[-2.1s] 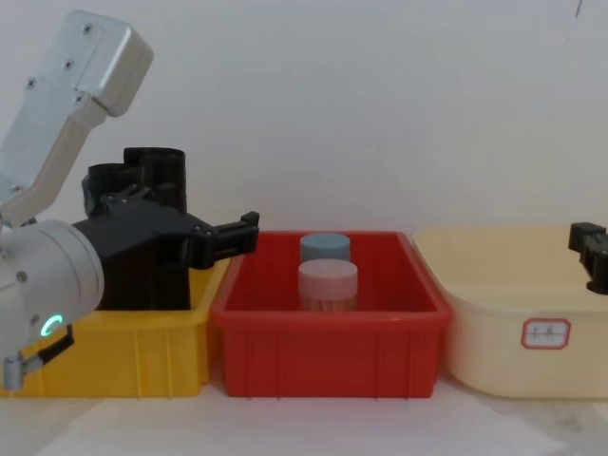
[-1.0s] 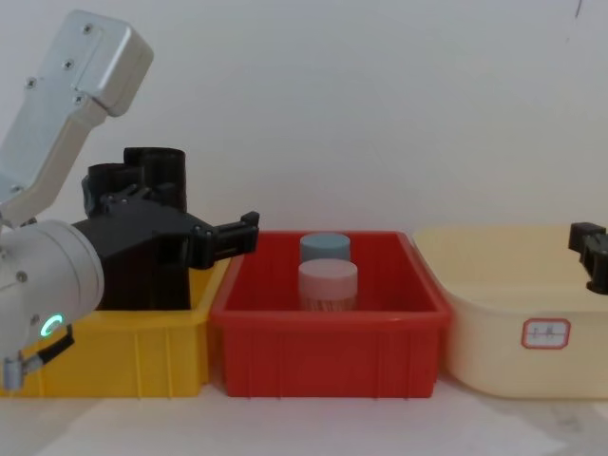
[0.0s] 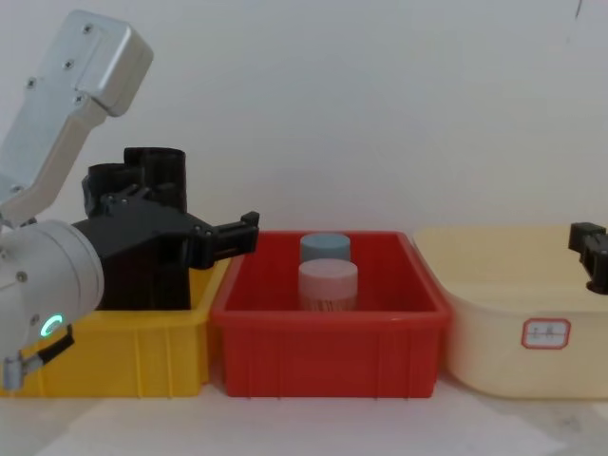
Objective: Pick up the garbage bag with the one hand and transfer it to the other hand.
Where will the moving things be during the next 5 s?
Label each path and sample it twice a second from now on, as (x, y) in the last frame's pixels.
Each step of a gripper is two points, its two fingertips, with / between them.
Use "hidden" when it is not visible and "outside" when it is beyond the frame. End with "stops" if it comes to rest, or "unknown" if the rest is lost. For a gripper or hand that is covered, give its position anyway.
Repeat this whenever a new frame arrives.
black garbage bag roll: (120, 265) (120, 265) (120, 265) (120, 265) (120, 265) (120, 265) (120, 265) (120, 265) (121, 263) (124, 257) (127, 251)
left gripper: (252, 233)/(169, 199) (250, 233)/(167, 199) (240, 237)/(157, 203) (228, 246)/(143, 212) (201, 239)/(114, 204) (174, 232)/(84, 197) (161, 243)/(72, 208) (148, 254)/(61, 219) (144, 254)/(62, 221) (151, 237)/(81, 211) (159, 221)/(100, 201)

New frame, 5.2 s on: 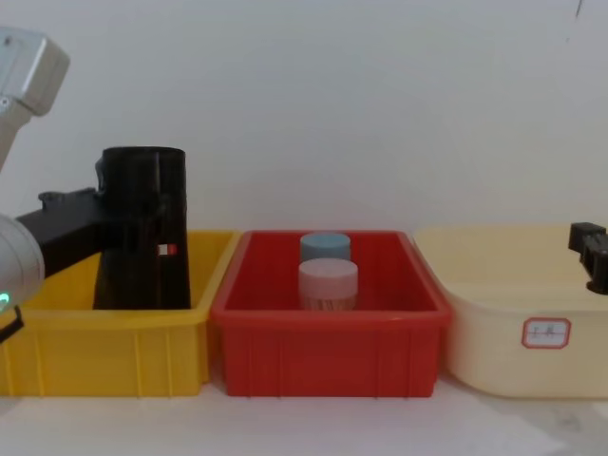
black garbage bag roll: (128, 249) (173, 172) (247, 119) (357, 100) (411, 96) (421, 95) (431, 94) (418, 104) (413, 110) stops
left gripper: (161, 215)/(107, 197) (205, 137)/(150, 123) (279, 80)/(225, 71) (391, 46)/(335, 43) (446, 33)/(387, 34) (454, 30)/(395, 33) (462, 27)/(402, 32) (451, 39)/(391, 43) (446, 46)/(386, 49) stops
right gripper: (576, 237)/(586, 236) (576, 237)/(586, 236) (576, 237)/(586, 236) (576, 237)/(586, 236) (574, 237)/(587, 235) (570, 237)/(587, 235) (567, 237)/(588, 235) (547, 238)/(599, 232) (528, 232)/(606, 220) (498, 212)/(583, 196) (457, 183)/(536, 168)

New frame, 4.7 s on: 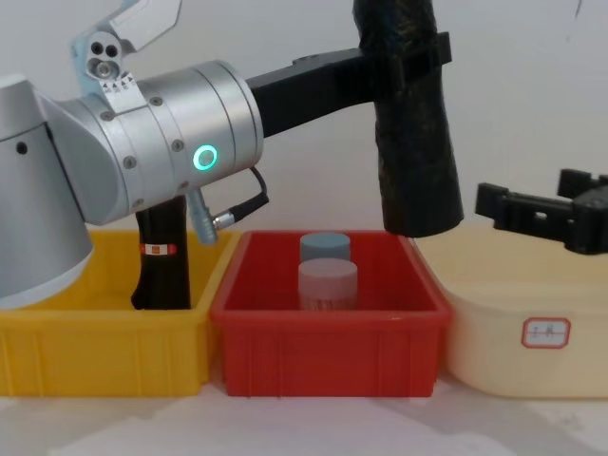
black garbage bag roll: (410, 113) (409, 113) (409, 113) (408, 113) (408, 113) (407, 113) (407, 113) (411, 113) (418, 114) (490, 140) (562, 166)
left gripper: (444, 49)/(384, 52) (443, 49)/(383, 52) (443, 49)/(383, 52) (443, 49)/(383, 52) (443, 49)/(383, 52) (443, 49)/(383, 52) (443, 49)/(384, 52) (453, 48)/(382, 53) (469, 48)/(378, 54) stops
right gripper: (484, 200)/(566, 184) (440, 172)/(516, 157) (427, 181)/(500, 161) (415, 190)/(485, 164) (403, 199)/(469, 168) (398, 191)/(450, 167) (393, 183)/(431, 165) (394, 181)/(428, 165) (401, 181)/(436, 166) (475, 199)/(507, 185) (548, 216)/(578, 203)

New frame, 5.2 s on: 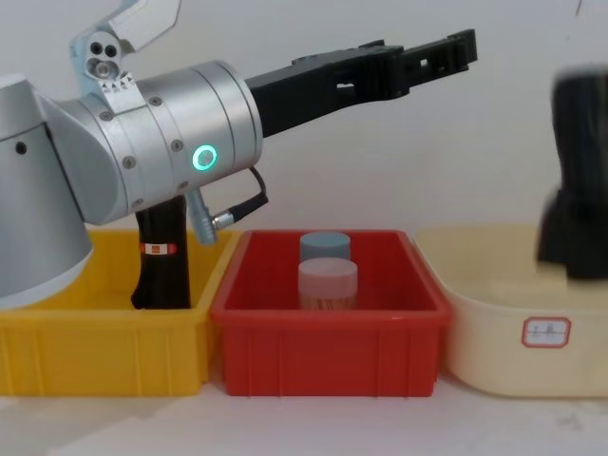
black garbage bag roll: (591, 177) (598, 286) (605, 301) stops
left gripper: (469, 48)/(378, 54) (464, 47)/(372, 54) (414, 45)/(325, 50) (318, 45)/(231, 48) (254, 48)/(167, 48) (218, 50)/(130, 48) (209, 50)/(121, 48) stops
right gripper: (578, 223)/(606, 211) (578, 210)/(606, 204) (538, 196)/(597, 192) (464, 183)/(535, 178) (392, 192)/(459, 186) (340, 210)/(406, 200) (316, 240)/(379, 222) (297, 271)/(358, 245) (290, 280)/(351, 253) (292, 284)/(348, 258) (299, 281)/(344, 261)

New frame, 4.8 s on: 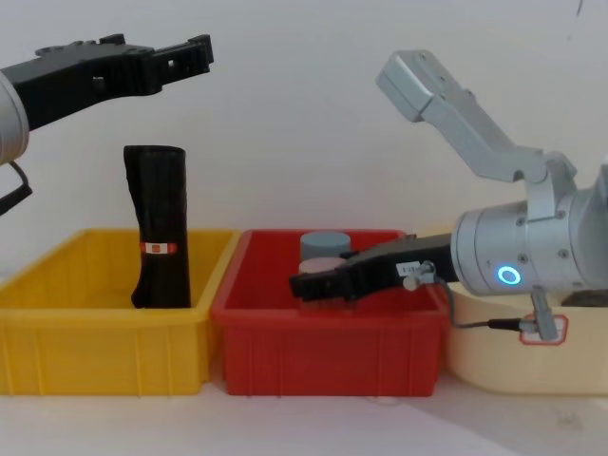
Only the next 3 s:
toothpick jar with pink lid: (328, 312) (335, 278) (373, 204) (443, 184) (505, 265) (529, 297) (529, 297)
right gripper: (295, 286)/(345, 264) (307, 249)/(350, 233) (347, 172)/(392, 160) (422, 139)/(470, 131) (489, 187)/(544, 181) (510, 185)/(568, 180) (504, 163)/(562, 160)

